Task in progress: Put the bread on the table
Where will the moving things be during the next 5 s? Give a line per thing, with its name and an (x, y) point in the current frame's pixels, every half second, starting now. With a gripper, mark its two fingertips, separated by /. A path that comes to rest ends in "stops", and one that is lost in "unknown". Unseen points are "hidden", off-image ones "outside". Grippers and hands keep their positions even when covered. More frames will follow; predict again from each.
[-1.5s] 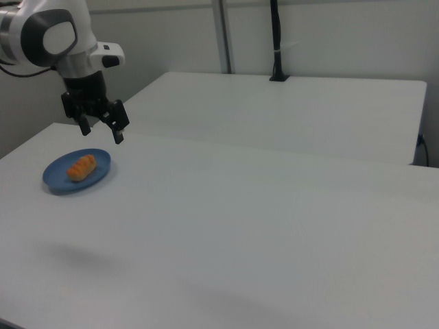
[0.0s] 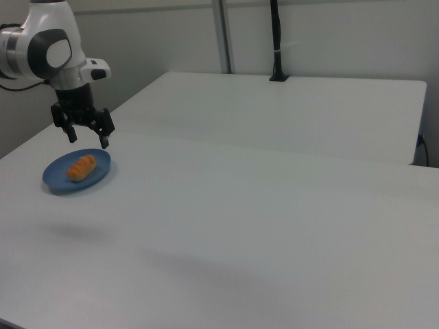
golden bread roll: (82, 168) (82, 168) (82, 168) (82, 168) (82, 168) (84, 155) (86, 140) (89, 124) (121, 125) (166, 133) (204, 154)
gripper: (105, 147)/(76, 142) (90, 138)/(64, 133) (87, 146)/(63, 141) (92, 162)/(70, 156) (92, 169)/(71, 165) (89, 169)/(77, 166) (92, 153)/(82, 151) (96, 126)/(86, 123) (115, 116)/(102, 113) (175, 132)/(160, 130) (217, 156)/(203, 154)

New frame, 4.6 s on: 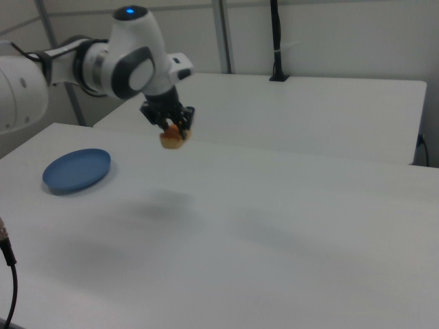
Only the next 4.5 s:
golden bread roll: (176, 135) (211, 159) (217, 171) (222, 183) (224, 188) stops
gripper: (185, 137)/(171, 135) (221, 160)/(207, 158) (231, 182)/(217, 179) (235, 190)/(219, 187) (240, 183)/(213, 177) (213, 163)/(186, 152) (172, 150)/(146, 139) (127, 133)/(100, 123) (110, 133)/(79, 125) (125, 134)/(94, 127)

